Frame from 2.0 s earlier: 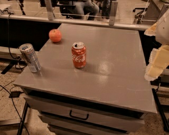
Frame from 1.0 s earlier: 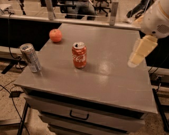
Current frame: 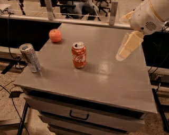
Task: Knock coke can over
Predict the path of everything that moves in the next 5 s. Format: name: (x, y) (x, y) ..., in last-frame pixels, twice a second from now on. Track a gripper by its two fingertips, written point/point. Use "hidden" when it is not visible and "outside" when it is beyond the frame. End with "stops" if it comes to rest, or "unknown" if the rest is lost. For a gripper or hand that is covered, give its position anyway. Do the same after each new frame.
robot gripper: (119, 59)/(120, 20) (107, 58)/(108, 19) (95, 57)/(97, 18) (87, 56)/(90, 20) (80, 56)/(84, 25) (77, 60)/(83, 31) (77, 63)/(83, 35) (77, 66)/(84, 38) (76, 69)/(83, 41) (75, 67)/(82, 43) (73, 62)/(77, 47)

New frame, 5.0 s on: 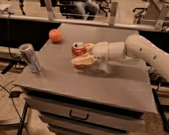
red Coca-Cola can: (79, 55) (79, 49) (79, 36) (80, 22) (81, 16) (83, 17) (89, 23) (93, 30) (93, 37) (91, 43) (90, 46)
robot gripper: (73, 62)/(77, 47) (72, 56)/(77, 43) (73, 43)/(78, 31) (74, 30)/(78, 20) (76, 24)/(79, 15) (78, 25)/(82, 16) (84, 31)/(87, 22) (90, 38)/(92, 29) (89, 44)/(91, 35) (87, 50)/(89, 41) (86, 54)/(88, 44)

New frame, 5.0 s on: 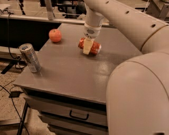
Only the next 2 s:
red Coca-Cola can: (90, 46) (90, 45) (91, 44) (91, 43) (92, 42)
robot gripper: (86, 54)/(88, 44) (84, 56)/(90, 38) (88, 55)/(94, 34) (93, 51)/(99, 31) (99, 48)/(104, 28)

